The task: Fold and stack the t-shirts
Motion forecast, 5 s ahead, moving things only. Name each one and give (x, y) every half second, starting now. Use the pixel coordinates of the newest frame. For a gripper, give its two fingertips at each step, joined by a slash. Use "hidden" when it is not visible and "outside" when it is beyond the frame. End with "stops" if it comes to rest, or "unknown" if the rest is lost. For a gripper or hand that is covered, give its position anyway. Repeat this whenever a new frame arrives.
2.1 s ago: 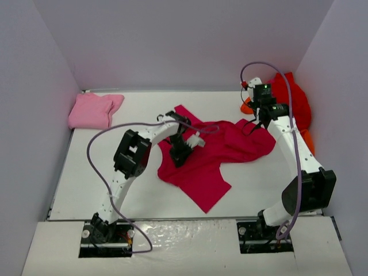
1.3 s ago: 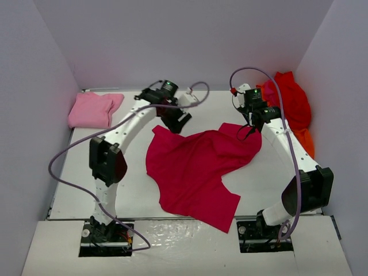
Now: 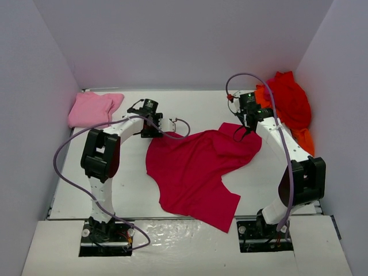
left gripper: (144, 137)/(163, 136) (148, 138)/(162, 138) (154, 136)/(160, 136) (157, 133)/(160, 133) (157, 129)/(160, 129) (151, 131)/(167, 132) (150, 134)/(169, 136) (155, 132)/(165, 133) (158, 129)/(161, 129) (160, 131)/(170, 132) (163, 140)/(184, 140)
right gripper: (236, 114)/(250, 131) (236, 116)/(249, 132) (235, 116)/(248, 132) (235, 117)/(248, 133) (234, 118)/(247, 134) (232, 119)/(246, 135) (231, 121)/(245, 137) (231, 122)/(245, 137) (230, 122)/(244, 138) stops

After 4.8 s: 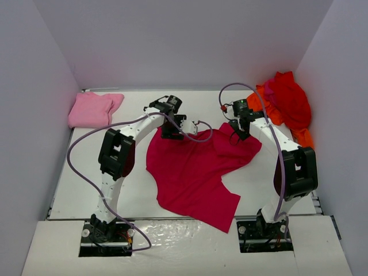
left gripper: (162, 137)/(183, 139) (164, 144)/(185, 142) (170, 148)/(191, 144) (173, 142)/(178, 142) (170, 134)/(173, 134) (165, 136)/(184, 136) (170, 145)/(189, 144) (177, 140)/(180, 140) (176, 133)/(179, 133) (183, 139)/(191, 138) (185, 159)/(205, 155)
right gripper: (229, 123)/(243, 140) (229, 124)/(243, 141) (229, 124)/(243, 142) (230, 126)/(244, 144) (224, 135)/(239, 150) (217, 150)/(234, 162) (219, 152)/(235, 164) (225, 151)/(241, 163) (225, 147)/(241, 161) (231, 150)/(248, 164) (236, 157)/(255, 171)

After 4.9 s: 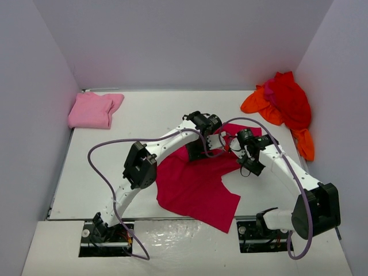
crimson t-shirt: (204, 169) (203, 171) (202, 172) (201, 172) (201, 172) (201, 172) (201, 172) (200, 170) (196, 164) (187, 162) (184, 162)
left gripper: (191, 160)/(210, 155) (171, 156)/(190, 155) (160, 150)/(180, 151) (158, 144)/(178, 146) (160, 143)/(179, 147) (163, 144)/(181, 148) (169, 139)/(174, 140) (171, 131)/(174, 131) (155, 106)/(157, 106) (135, 108)/(137, 107) (129, 111)/(131, 111)
right gripper: (239, 161)/(258, 175) (230, 145)/(246, 160) (225, 137)/(240, 152) (223, 137)/(238, 152) (222, 137)/(237, 152) (223, 137)/(238, 152) (223, 138)/(238, 153) (222, 138)/(237, 153) (219, 130)/(236, 146) (216, 130)/(232, 144) (214, 130)/(230, 145)

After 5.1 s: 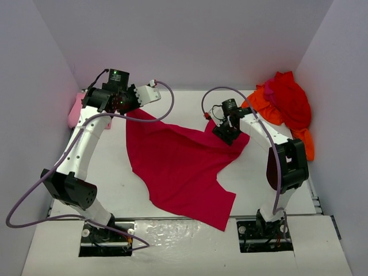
crimson t-shirt: (184, 162) (183, 162) (183, 162) (183, 162) (183, 162) (183, 161) (176, 160) stops
left gripper: (128, 112)/(131, 111) (127, 111)/(129, 110) (127, 111)/(129, 111) (126, 111)/(128, 111) (125, 111)/(127, 110) (123, 110)/(125, 110) (120, 109)/(122, 108) stops
right gripper: (213, 131)/(230, 145) (209, 138)/(226, 150) (210, 138)/(226, 150) (214, 136)/(228, 148) (220, 132)/(233, 144) (224, 127)/(238, 143) (222, 137)/(235, 153) (214, 137)/(228, 152) (213, 134)/(227, 148) (218, 136)/(227, 148) (229, 138)/(232, 140)

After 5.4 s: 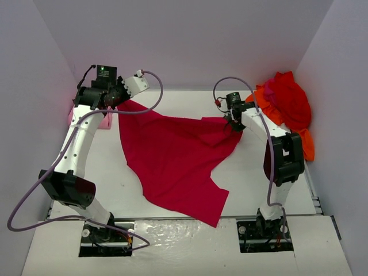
crimson t-shirt: (178, 155) (182, 138) (186, 121) (180, 150) (173, 168) (175, 156) (179, 147) (181, 144) (180, 151) (181, 158) (184, 161)
left gripper: (118, 105)/(121, 103) (72, 96)/(74, 97) (25, 88)/(27, 91) (12, 123)/(14, 127) (39, 130)/(41, 133) (92, 100)/(94, 100) (123, 89)/(125, 89) (126, 89)/(128, 88) (119, 105)/(121, 105) (116, 134)/(119, 134) (119, 147)/(121, 147)
right gripper: (236, 130)/(238, 131) (270, 104)/(272, 105) (304, 77)/(305, 79) (302, 96)/(303, 98) (275, 111)/(277, 113) (245, 102)/(247, 104) (226, 98)/(228, 100) (221, 100)/(223, 101) (217, 114)/(219, 115) (222, 131)/(225, 132) (222, 134)/(234, 142)

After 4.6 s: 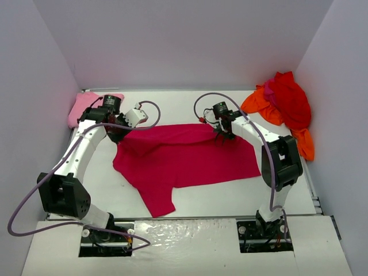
crimson t-shirt: (181, 160) (185, 161) (184, 160) (184, 160) (184, 160) (184, 160) (184, 160) (185, 160) (190, 160) stops
left gripper: (116, 142)/(118, 142) (119, 149)/(122, 149) (117, 143)/(128, 138) (135, 135)/(148, 118) (139, 139)/(152, 122) (140, 142)/(153, 126) (140, 143)/(153, 127) stops
right gripper: (224, 135)/(227, 137) (221, 133)/(237, 144) (229, 120)/(246, 132) (225, 119)/(241, 132) (227, 129)/(242, 144) (227, 139)/(242, 154) (227, 139)/(239, 152) (231, 140)/(240, 147) (242, 145)/(247, 148) (242, 147)/(248, 152) (231, 150)/(248, 160)

